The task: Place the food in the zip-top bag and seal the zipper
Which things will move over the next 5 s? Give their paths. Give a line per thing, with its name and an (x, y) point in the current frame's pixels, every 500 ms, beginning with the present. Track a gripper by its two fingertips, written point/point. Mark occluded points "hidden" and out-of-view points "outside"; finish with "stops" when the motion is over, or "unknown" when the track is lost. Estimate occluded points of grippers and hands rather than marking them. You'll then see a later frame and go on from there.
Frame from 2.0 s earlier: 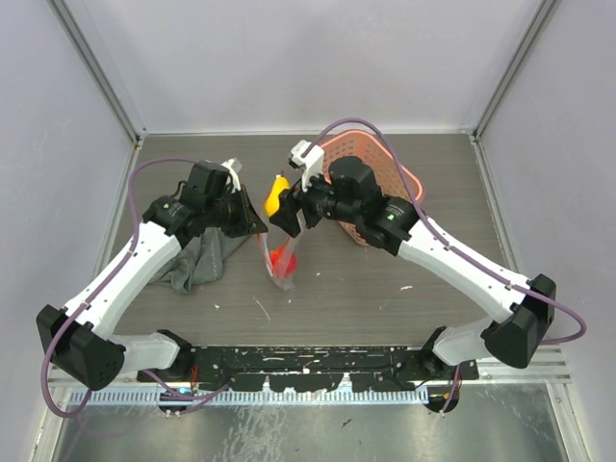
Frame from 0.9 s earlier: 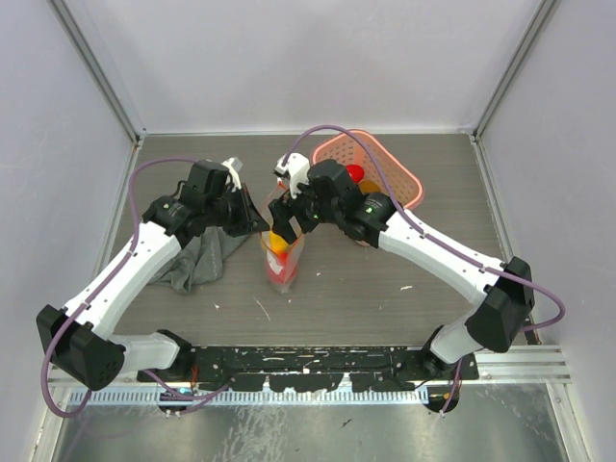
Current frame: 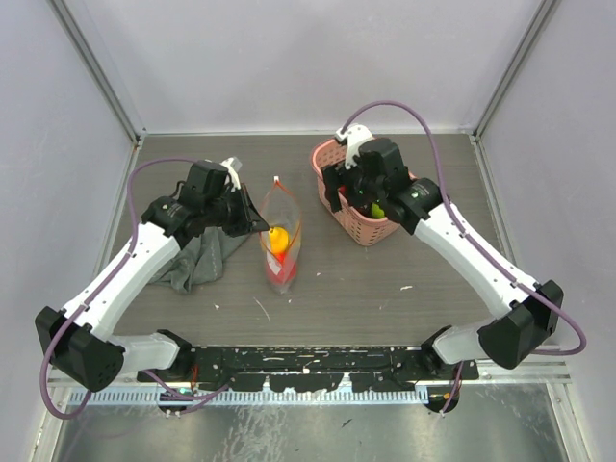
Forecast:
green apple: (383, 207) (383, 207) (384, 207) (385, 207) (384, 206) (382, 205) (379, 202) (370, 195) (359, 188) stops
robot's right gripper: (326, 196)/(356, 181) (361, 185)/(392, 179) (370, 200)/(396, 196) (373, 210)/(399, 205) (371, 210)/(398, 204) (370, 207)/(392, 201) (370, 198)/(392, 193) (365, 183)/(385, 180) (354, 180)/(371, 178) (345, 187)/(371, 183) (341, 190)/(371, 186)

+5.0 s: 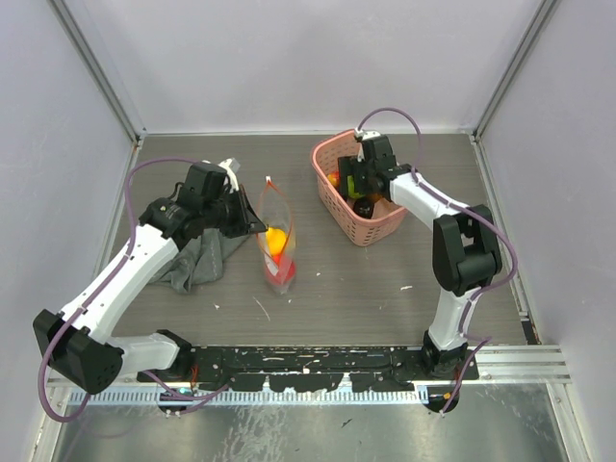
green apple: (359, 186) (358, 185) (359, 186) (356, 177) (331, 181) (301, 194) (287, 205) (280, 214) (283, 240) stops
robot's left gripper: (263, 228)/(264, 228) (263, 228)/(264, 228) (263, 229)/(264, 228) (263, 229)/(265, 228) (266, 228)/(268, 227) (267, 228)/(268, 227) (267, 228)/(268, 227) (267, 228)/(268, 227) (266, 228)/(268, 228) (265, 228)/(267, 227) (265, 215)/(266, 214)
robot's right gripper: (341, 190)/(371, 186) (339, 183)/(368, 178) (343, 184)/(369, 180) (344, 170)/(373, 165) (317, 175)/(347, 164) (273, 202)/(299, 182) (265, 211)/(290, 193) (267, 219)/(292, 201) (267, 220)/(294, 200) (303, 203)/(334, 188) (352, 184)/(386, 178)

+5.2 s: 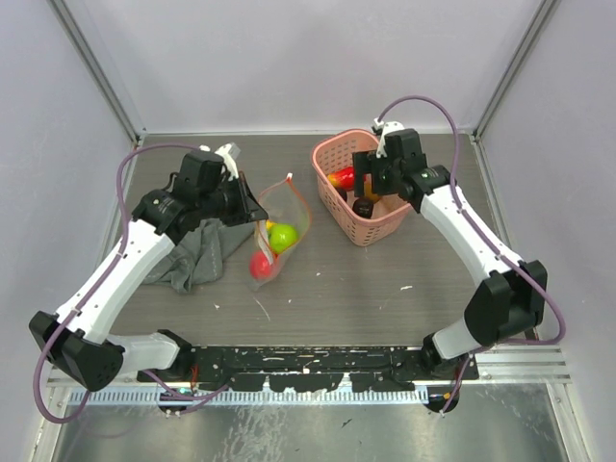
dark green avocado: hidden hidden hidden hidden (371, 209) (375, 199) (367, 183) (327, 191) (297, 212) (288, 228) (283, 242)
robot's right gripper: (354, 187)/(388, 183) (353, 209)/(384, 204) (352, 229)/(380, 222) (353, 235)/(378, 229) (354, 227)/(380, 221) (360, 205)/(388, 200) (356, 182)/(386, 175) (311, 194)/(339, 177) (282, 217)/(305, 192) (275, 237)/(293, 211) (273, 241)/(292, 212)

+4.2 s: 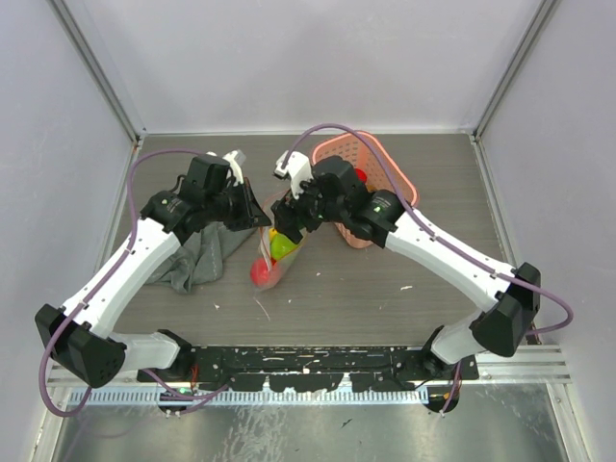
clear zip-top bag with orange zipper: (282, 236) (282, 236) (283, 236) (283, 237) (289, 234) (294, 230) (290, 230) (286, 228) stops
yellow pear: (275, 239) (276, 238) (277, 237) (277, 237) (290, 233) (304, 229) (295, 230) (285, 231) (280, 231) stops
green apple: (284, 246) (285, 247) (286, 247) (287, 247) (298, 244) (309, 241) (304, 239) (298, 236) (294, 235) stops
dark green avocado: (291, 220) (286, 234) (281, 248) (275, 261) (285, 261) (295, 261) (290, 260) (286, 259) stops
red apple: (264, 272) (263, 272) (262, 272) (261, 272) (281, 270) (302, 267) (297, 267) (290, 267) (286, 268) stops
robot's right gripper: (278, 228)/(298, 202) (274, 239)/(292, 212) (274, 239)/(294, 210) (291, 223)/(317, 202) (306, 231)/(310, 228) (305, 213)/(306, 212) (318, 202)/(319, 201) (308, 199)/(311, 197) (308, 192)/(328, 180) (335, 175)/(369, 162) (345, 192)/(373, 183)

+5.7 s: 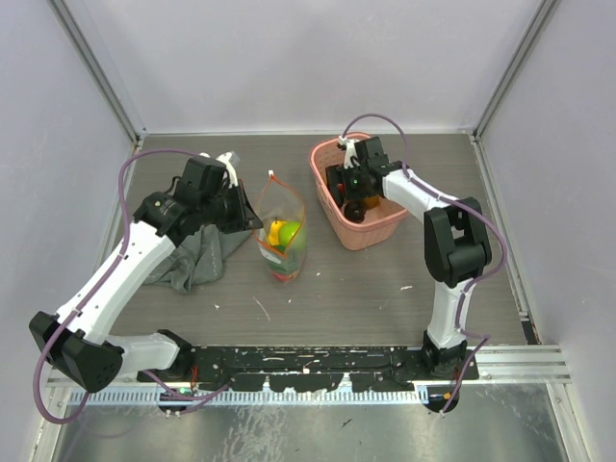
dark brown round fruit: (338, 198) (338, 198) (340, 198) (342, 186) (340, 202) (340, 203) (340, 203) (342, 200) (347, 185) (347, 176) (307, 179)
robot's right gripper: (327, 203)/(351, 197) (326, 204)/(348, 199) (329, 205)/(347, 201) (339, 191)/(357, 187) (348, 179)/(364, 175) (334, 205)/(358, 201) (331, 206)/(355, 203) (333, 207)/(353, 205) (339, 192)/(360, 188) (338, 181)/(361, 175) (298, 185)/(321, 171)

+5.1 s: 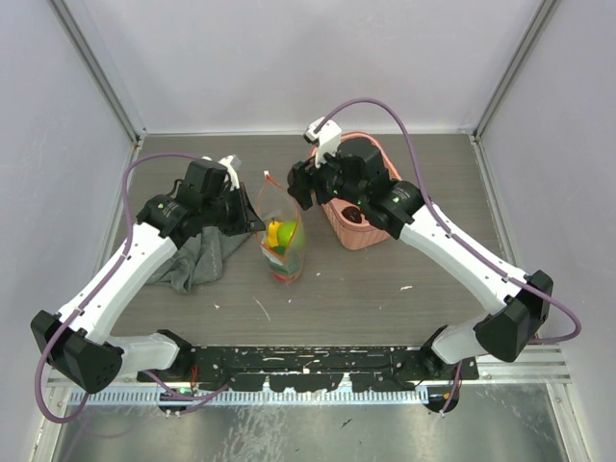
dark brown round fruit: (298, 180) (275, 193) (273, 209) (272, 225) (270, 237) stops
dark purple plum: (351, 216) hidden hidden hidden hidden hidden (347, 216) (348, 216) (350, 214) (354, 199) hidden
robot's right gripper: (290, 189)/(312, 174) (265, 206)/(284, 189) (265, 209)/(285, 193) (262, 209)/(286, 191) (278, 198)/(304, 179) (337, 182)/(367, 173) (342, 205)/(367, 201) (336, 219)/(360, 217) (338, 222)/(359, 220) (344, 204)/(367, 201) (335, 189)/(360, 183)

